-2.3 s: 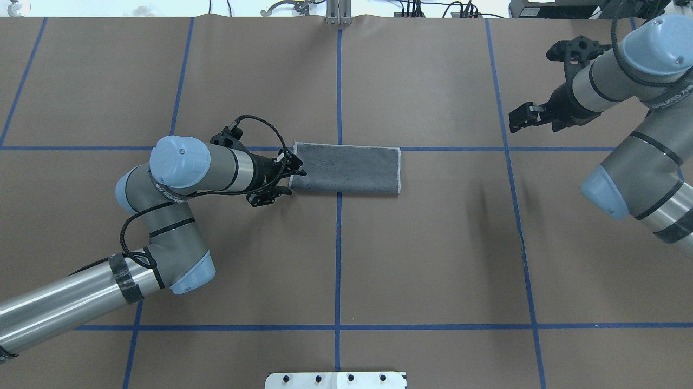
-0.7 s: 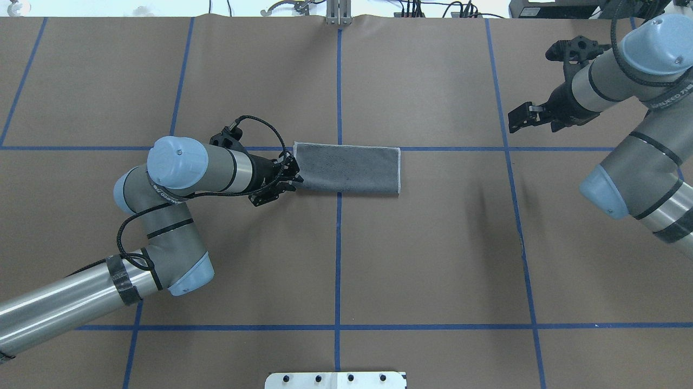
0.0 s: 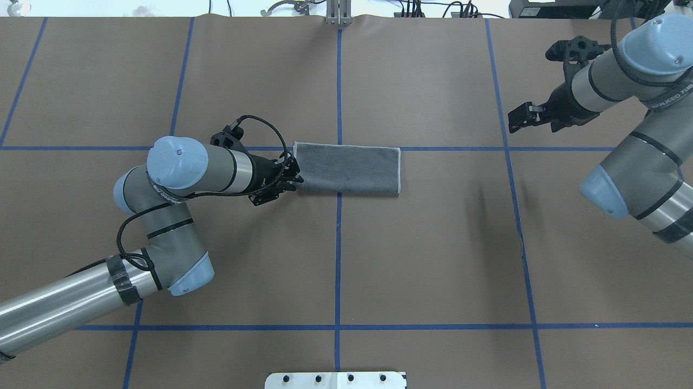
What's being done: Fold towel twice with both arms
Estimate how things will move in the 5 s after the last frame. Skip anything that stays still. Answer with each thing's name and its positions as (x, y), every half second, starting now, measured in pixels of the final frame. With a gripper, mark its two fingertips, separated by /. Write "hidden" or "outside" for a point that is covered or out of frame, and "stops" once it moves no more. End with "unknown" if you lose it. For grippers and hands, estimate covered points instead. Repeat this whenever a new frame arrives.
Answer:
gray towel with pink inside: (346, 170) (346, 170) (347, 170) (348, 170) (350, 170) (353, 171) (363, 170) (373, 169) (378, 169) (383, 168) (385, 166)
robot's left gripper: (296, 186)/(301, 180) (293, 188)/(300, 180) (293, 187)/(297, 182) (298, 183)/(298, 182) (303, 180)/(303, 179) (313, 178)/(314, 177) (334, 171)/(335, 171) (352, 170)/(353, 169) (370, 171)/(371, 170) (390, 164)/(391, 164) (401, 159)/(402, 159)

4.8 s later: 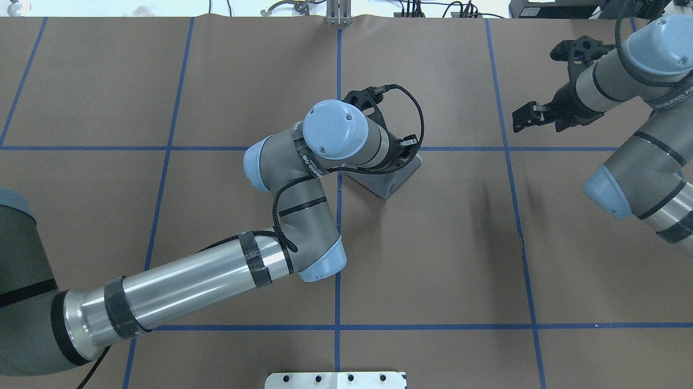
robot's left gripper: (398, 160)/(399, 160) (401, 157)/(402, 157) (407, 155)/(408, 154) (408, 155)/(409, 155) (411, 152)/(412, 152) (414, 150)/(415, 149) (415, 154)/(416, 153) (412, 154)/(424, 151) (405, 146)/(443, 136) (392, 125)/(436, 117) (318, 108)/(364, 112)
robot's right gripper: (516, 128)/(556, 127) (517, 129)/(557, 128) (517, 129)/(557, 128) (517, 128)/(557, 127) (517, 128)/(556, 127) (517, 128)/(557, 128) (517, 129)/(557, 128) (517, 129)/(557, 128) (517, 129)/(556, 127) (519, 130)/(558, 129) (550, 129)/(590, 126)

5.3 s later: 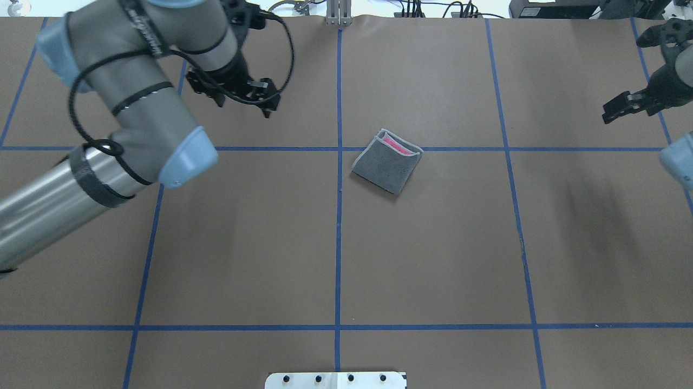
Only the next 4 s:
robot's left gripper: (231, 104)/(274, 113) (89, 92)/(128, 107) outside outside outside outside outside outside outside
robot's right gripper: (603, 120)/(644, 113) outside outside outside outside outside outside stops

